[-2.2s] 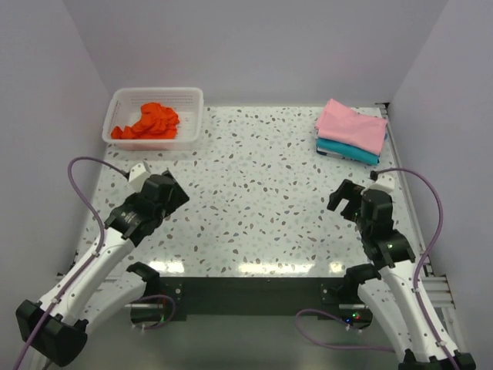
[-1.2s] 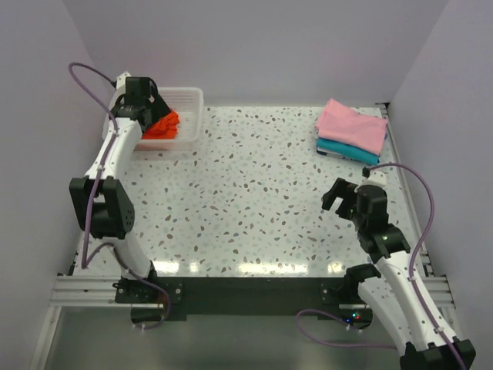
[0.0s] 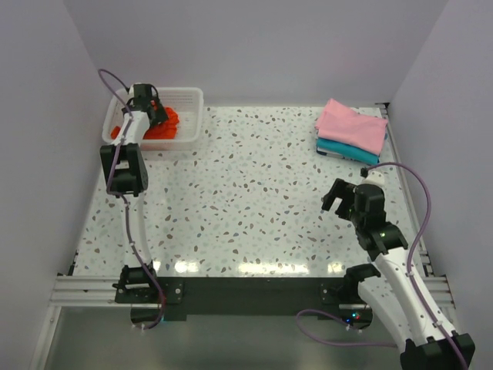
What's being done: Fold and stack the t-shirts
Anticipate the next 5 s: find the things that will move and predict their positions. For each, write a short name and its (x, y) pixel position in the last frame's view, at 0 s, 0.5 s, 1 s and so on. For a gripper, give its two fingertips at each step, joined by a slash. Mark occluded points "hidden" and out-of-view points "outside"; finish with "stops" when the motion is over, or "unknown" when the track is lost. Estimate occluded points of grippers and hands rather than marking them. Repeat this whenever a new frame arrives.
orange t-shirt: (150, 124) (148, 117) (145, 108) (177, 116) (228, 134) (279, 152) (258, 196) (245, 200) stops
robot's left gripper: (141, 130)/(161, 121) (151, 123)/(153, 122) (141, 93)/(143, 91) (135, 64)/(138, 62) (187, 46)/(190, 45) (266, 109)/(269, 109) (210, 180)/(219, 177) (174, 187)/(198, 175) (230, 217)/(254, 221) (252, 225)/(274, 233) (247, 232)/(262, 237)
robot's right gripper: (325, 197)/(350, 205) (325, 197)/(350, 205) (324, 197)/(349, 205) (323, 198)/(349, 206) (323, 198)/(348, 205) (324, 196)/(349, 203) (322, 200)/(347, 207) (316, 204)/(341, 211) (313, 208)/(338, 215) (315, 210)/(340, 218) (315, 212)/(340, 219)

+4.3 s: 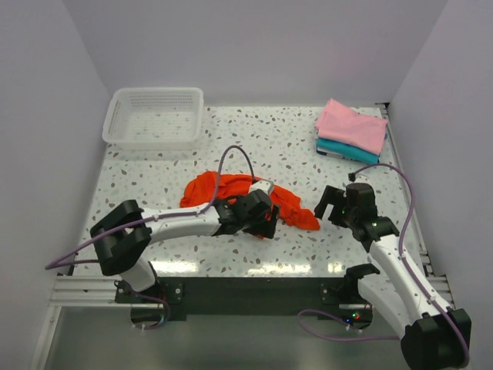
orange t-shirt: (245, 200) (245, 200) (245, 200) (245, 200) (244, 200) (240, 201) (237, 203) (236, 203) (237, 201) (240, 187) (238, 163)
robot's left gripper: (250, 223)/(274, 230) (248, 233)/(265, 239) (248, 230)/(263, 234) (253, 229)/(254, 229) (222, 222)/(222, 222) (178, 220)/(178, 220) (159, 219)/(159, 219) (155, 217)/(155, 217) (155, 215)/(155, 215) (160, 163)/(160, 163) (129, 95)/(129, 95)
robot's right gripper: (315, 209)/(340, 217) (316, 211)/(340, 219) (315, 212)/(340, 219) (315, 212)/(339, 219) (306, 216)/(330, 221) (305, 224)/(329, 229) (308, 222)/(331, 229) (306, 224)/(321, 228) (311, 225)/(312, 226) (322, 174)/(322, 174) (356, 128)/(356, 129)

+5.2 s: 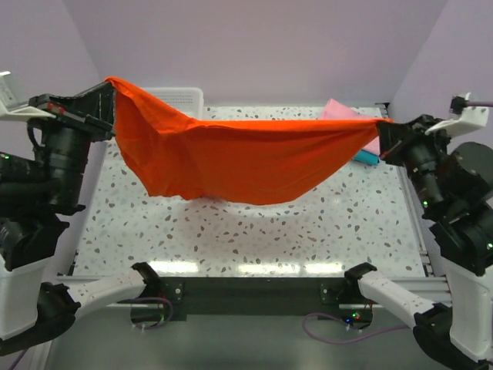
orange t-shirt: (234, 153) (239, 171) (250, 192) (262, 213) (264, 216) (265, 217) (266, 220) (269, 225) stops
robot's left gripper: (113, 79)/(113, 79) (50, 66)/(50, 66) (152, 70)/(153, 70) (202, 142)/(202, 142) (208, 138)/(208, 138) (200, 148)/(200, 148) (200, 173)/(200, 173) (194, 194)/(194, 194) (198, 210)/(198, 210) (204, 220)/(204, 220) (190, 240)/(208, 233)
robot's right gripper: (381, 119)/(382, 120) (446, 132)/(447, 132) (387, 127)/(387, 127) (332, 162)/(333, 162) (326, 156)/(326, 156) (329, 154)/(330, 155) (332, 158)/(333, 158) (336, 160)/(336, 161) (337, 162)/(337, 162) (338, 163)/(339, 163) (338, 168)/(357, 169)

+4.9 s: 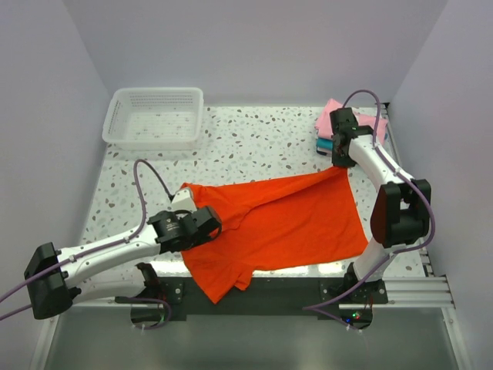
orange t-shirt: (269, 227) (269, 227) (268, 227) (263, 223) (249, 216) stops
robot's left gripper: (197, 237)/(205, 234) (184, 227)/(211, 217) (182, 198)/(196, 191) (183, 192)/(183, 192) (170, 179)/(181, 173) (166, 190)/(188, 177) (183, 223)/(196, 216) (192, 216)/(193, 215) (185, 206)/(186, 205) (176, 203)/(176, 203) (178, 203)/(178, 203)
robot's right gripper: (342, 166)/(348, 166) (325, 171)/(352, 174) (306, 173)/(330, 176) (304, 178)/(328, 181) (303, 182)/(326, 185) (310, 175)/(334, 182) (313, 183)/(337, 191) (313, 186)/(335, 192) (317, 183)/(337, 188) (318, 187)/(331, 190) (318, 183)/(327, 186)

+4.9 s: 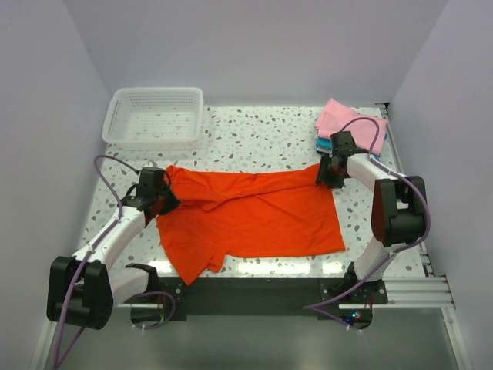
robot's left gripper: (178, 203)/(178, 203) (179, 202)/(179, 202) (179, 202)/(180, 202) (180, 202)/(180, 202) (180, 201)/(180, 201) (180, 201)/(180, 200) (181, 201)/(181, 200) (180, 199)/(181, 198) (175, 217)/(182, 213) (168, 199)/(189, 184) (179, 197)/(200, 184)
robot's right gripper: (317, 184)/(327, 187) (320, 181)/(327, 183) (326, 183)/(326, 183) (325, 177)/(330, 178) (321, 179)/(327, 181) (324, 181)/(324, 181) (331, 179)/(331, 179) (336, 184)/(336, 184) (334, 201)/(339, 203) (313, 178)/(338, 184) (304, 188)/(328, 193)

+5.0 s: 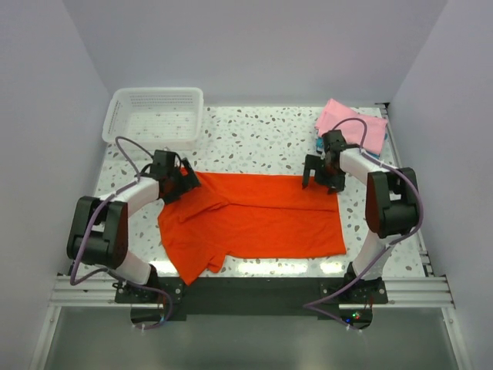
orange t-shirt: (246, 218) (253, 212) (258, 204) (258, 204) (258, 204) (258, 204) (258, 204) (258, 203) stops
robot's left gripper: (179, 197)/(200, 185) (186, 189)/(206, 177) (190, 181)/(210, 169) (187, 187)/(210, 176) (192, 255)/(217, 247) (196, 264)/(212, 259) (203, 262)/(203, 262) (206, 256)/(206, 256) (207, 246)/(207, 246) (203, 236)/(203, 236) (203, 229)/(203, 229)
robot's right gripper: (305, 187)/(328, 192) (316, 180)/(339, 187) (319, 174)/(342, 181) (325, 170)/(349, 178) (323, 192)/(347, 201) (323, 191)/(347, 200) (326, 195)/(351, 205) (328, 218)/(351, 233) (327, 226)/(343, 241) (335, 231)/(342, 237) (339, 232)/(339, 232)

